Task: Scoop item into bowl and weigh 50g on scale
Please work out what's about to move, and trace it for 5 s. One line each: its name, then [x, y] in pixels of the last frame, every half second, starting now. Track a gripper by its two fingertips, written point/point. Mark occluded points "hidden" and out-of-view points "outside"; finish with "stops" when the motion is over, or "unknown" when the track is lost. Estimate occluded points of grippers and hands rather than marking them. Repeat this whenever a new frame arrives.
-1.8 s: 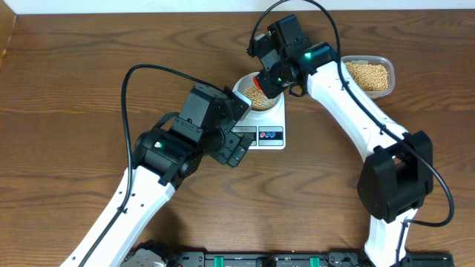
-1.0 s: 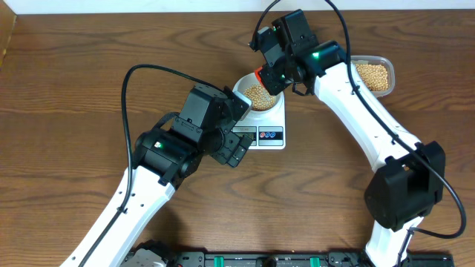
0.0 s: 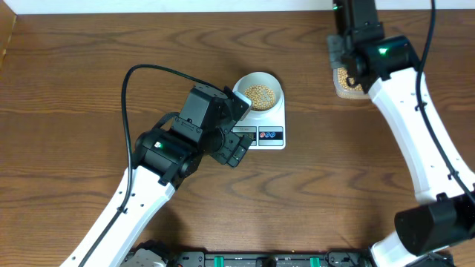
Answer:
robot's right gripper: [355, 42]/[355, 42] [369, 59]/[369, 59] [362, 69]/[362, 69] [371, 69]/[371, 69] [359, 74]/[359, 74] [358, 74]/[358, 74] [361, 74]/[361, 74] [361, 78]/[361, 78] [365, 84]/[365, 84] [369, 82]/[369, 82] [373, 76]/[373, 76]

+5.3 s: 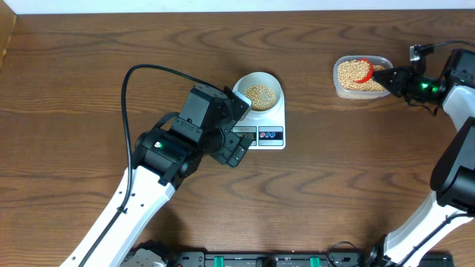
red measuring scoop: [364, 72] [366, 70] [366, 69] [365, 68] [364, 67] [363, 65] [352, 63] [326, 60] [296, 62] [274, 65] [266, 65]
robot's right gripper: [374, 74]/[374, 74] [380, 73]/[380, 73] [379, 73]/[379, 73] [378, 72]/[378, 72] [377, 71]/[377, 71] [377, 70]/[377, 70] [376, 70]/[376, 70] [344, 64]/[344, 64] [310, 65]/[310, 65] [287, 67]/[287, 67] [282, 68]/[282, 68]

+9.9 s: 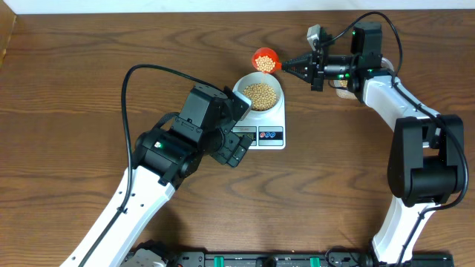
red measuring scoop: [268, 61] [268, 61] [268, 61] [268, 60] [274, 58] [304, 49] [334, 41] [360, 32] [370, 26] [373, 45] [375, 68]
robot's right gripper: [283, 66]/[283, 66] [283, 66]/[283, 66] [283, 66]/[283, 66] [283, 66]/[283, 66] [284, 60]/[284, 60] [308, 50]/[308, 50] [354, 41]/[354, 41] [374, 38]/[374, 38] [383, 32]/[383, 32] [386, 49]/[386, 49] [385, 72]/[385, 72]

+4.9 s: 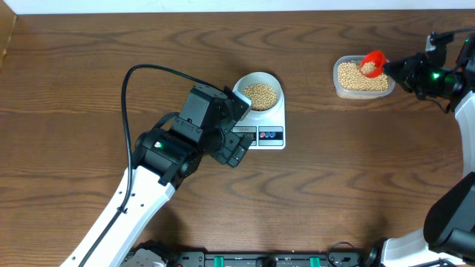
red measuring scoop: [374, 65] [381, 82] [377, 79] [373, 75] [365, 69] [358, 64] [334, 61] [298, 60] [271, 66] [260, 79] [258, 87]
robot's right gripper: [385, 68]/[385, 68] [390, 82]/[390, 82] [387, 78]/[387, 78] [377, 78]/[377, 78] [379, 73]/[379, 73] [370, 70]/[370, 70] [322, 60]/[322, 60] [294, 62]/[294, 62] [274, 76]/[274, 76] [264, 89]/[264, 89] [265, 93]/[265, 93]

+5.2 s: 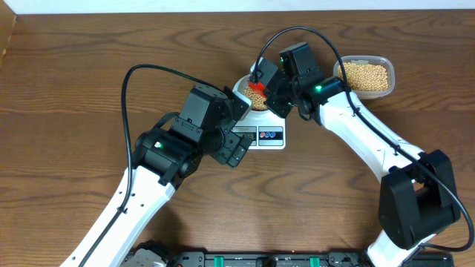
red measuring scoop: [258, 88] [259, 93] [255, 97] [255, 98] [254, 95] [258, 90] [260, 89] [261, 88] [263, 86] stops
robot's right gripper: [266, 93]/[266, 93] [267, 98]/[267, 98] [262, 103]/[262, 103] [261, 104]/[261, 104] [260, 99]/[260, 99] [267, 93]/[267, 93] stops

